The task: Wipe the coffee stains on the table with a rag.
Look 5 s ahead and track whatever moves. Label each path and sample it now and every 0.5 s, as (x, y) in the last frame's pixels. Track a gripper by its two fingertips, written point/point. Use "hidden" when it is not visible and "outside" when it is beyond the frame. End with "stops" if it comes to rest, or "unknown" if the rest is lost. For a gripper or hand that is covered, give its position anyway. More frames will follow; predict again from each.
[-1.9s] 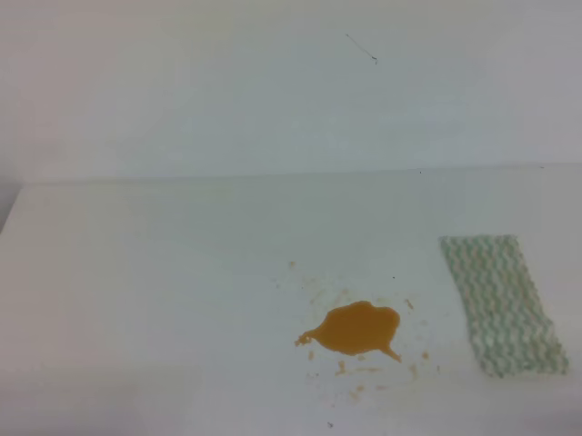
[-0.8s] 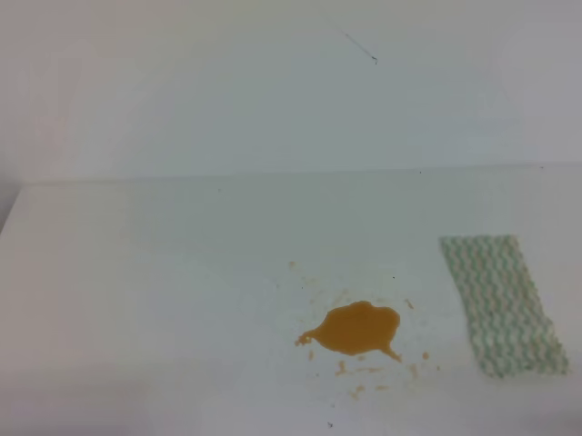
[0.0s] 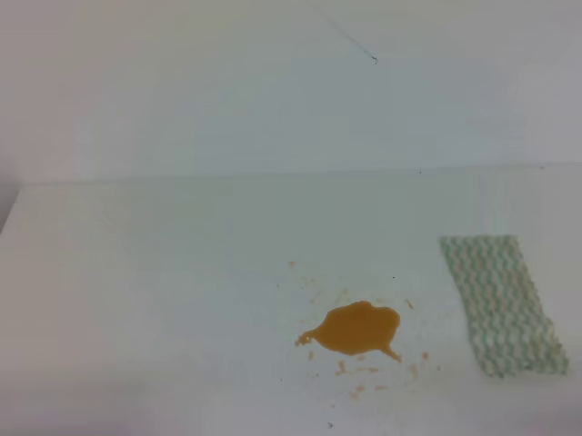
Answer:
robot's right gripper: outside outside outside outside outside outside outside (575, 198)/outside (539, 239)/(579, 231) (505, 260)/(563, 250) (491, 283)/(542, 274)

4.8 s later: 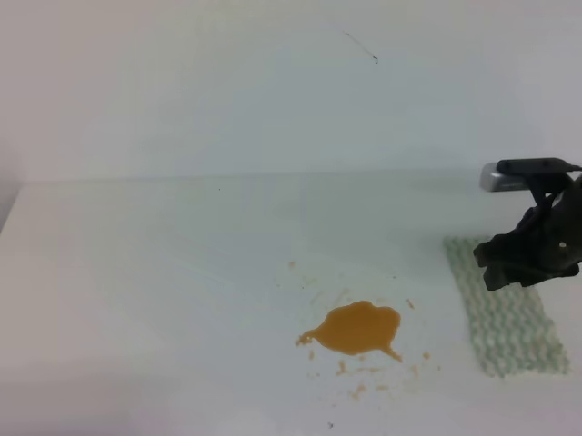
green and white patterned rag: (503, 306) (495, 309) (488, 313) (464, 320) (379, 337) (355, 333) (353, 330) (319, 331) (324, 335) (355, 330) (362, 321)
robot's right gripper: (491, 272)/(547, 263) (500, 293)/(537, 286) (513, 307)/(523, 305) (470, 322)/(470, 322) (378, 313)/(379, 313) (341, 320)/(341, 319) (349, 310)/(349, 309) (304, 282)/(305, 282) (327, 333)/(327, 332) (372, 314)/(373, 313) (335, 307)/(336, 307)

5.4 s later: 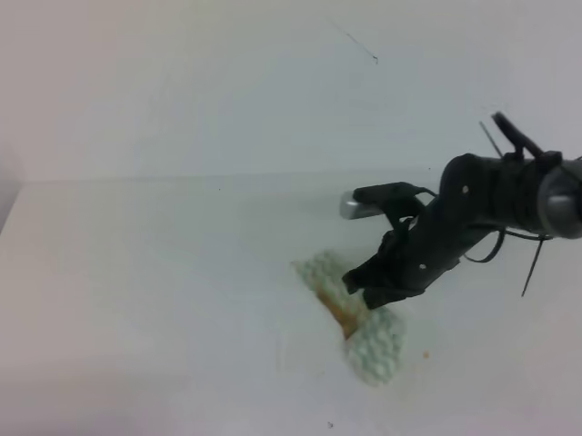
green and white patterned rag: (358, 315) (447, 273) (483, 283) (483, 300) stops
robot's right gripper: (377, 293)/(378, 292) (468, 247)/(469, 247) (510, 256)/(511, 256) (500, 271)/(531, 263) (540, 182)/(565, 173) outside outside outside outside outside outside

